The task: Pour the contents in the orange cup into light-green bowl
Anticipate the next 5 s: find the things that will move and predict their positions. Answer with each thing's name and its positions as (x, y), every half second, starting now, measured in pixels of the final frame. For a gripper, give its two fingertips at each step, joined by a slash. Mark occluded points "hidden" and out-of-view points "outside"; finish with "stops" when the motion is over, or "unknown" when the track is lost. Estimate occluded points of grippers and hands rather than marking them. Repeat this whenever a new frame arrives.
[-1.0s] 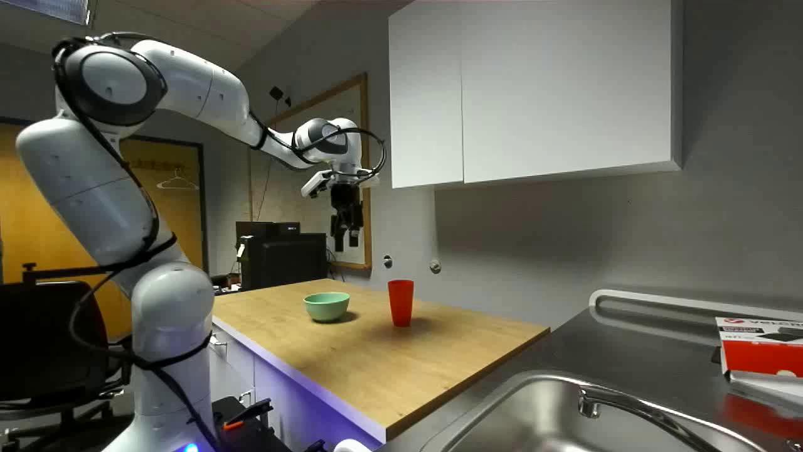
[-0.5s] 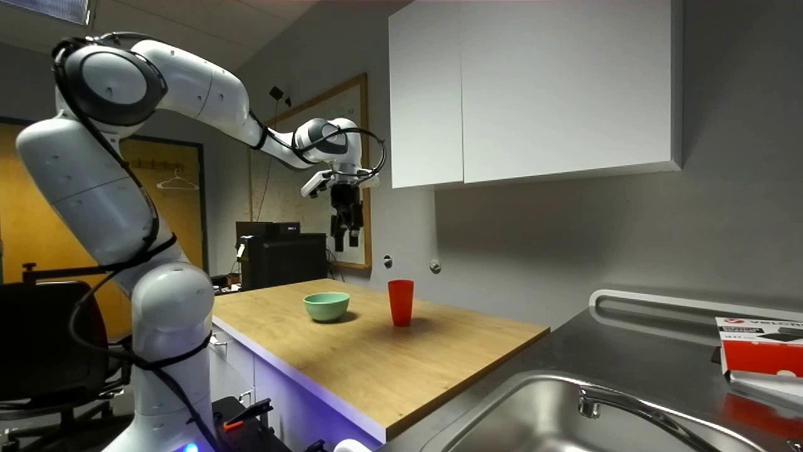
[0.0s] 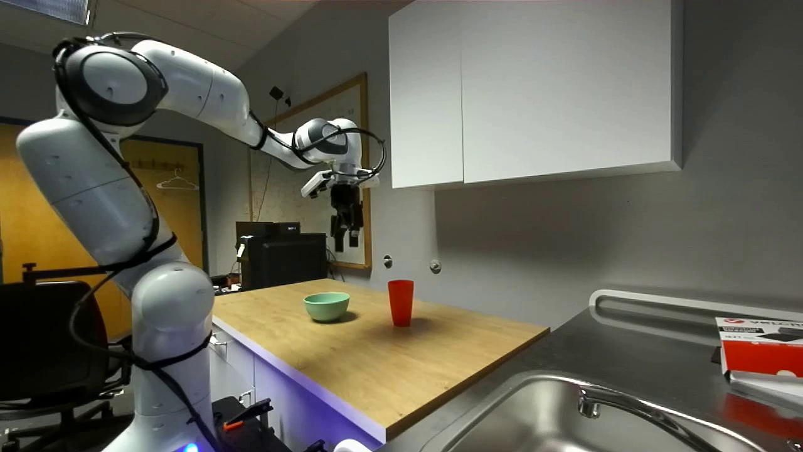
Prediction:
orange cup: (400, 303) (400, 303) (400, 303) (400, 303) (400, 303) (400, 303) (399, 303) (397, 303) (392, 296) (379, 271) (360, 266)
gripper: (355, 245)/(340, 251) (359, 246)/(345, 252) (381, 243)/(367, 247) (398, 249)/(384, 250) (406, 264)/(392, 261) (408, 283)/(395, 278) (404, 292)/(397, 289) (401, 292)/(401, 291) (401, 288)/(400, 287) (387, 256)/(387, 256) (363, 246)/(362, 246)

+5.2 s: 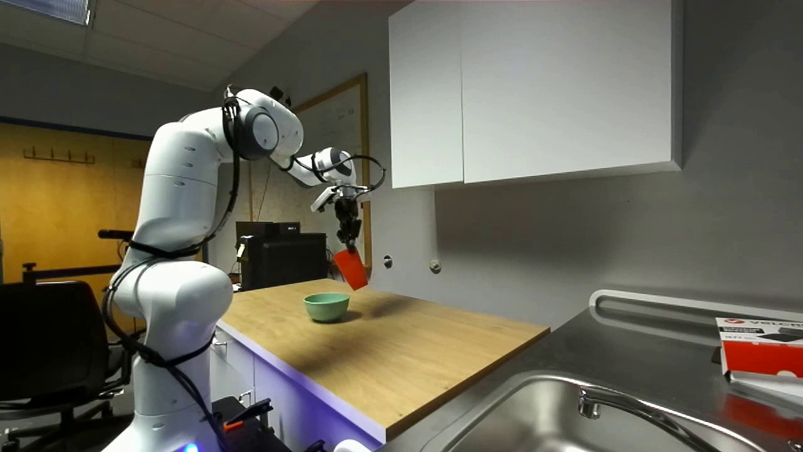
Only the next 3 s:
orange cup: (351, 269) (338, 284) (332, 283) (327, 267) (325, 260) (327, 256) (327, 254)
gripper: (352, 251)/(352, 251) (332, 268)/(332, 268) (322, 270)/(322, 271) (311, 255)/(311, 255) (308, 251)/(309, 252) (311, 249)/(312, 250) (312, 246)/(313, 246)

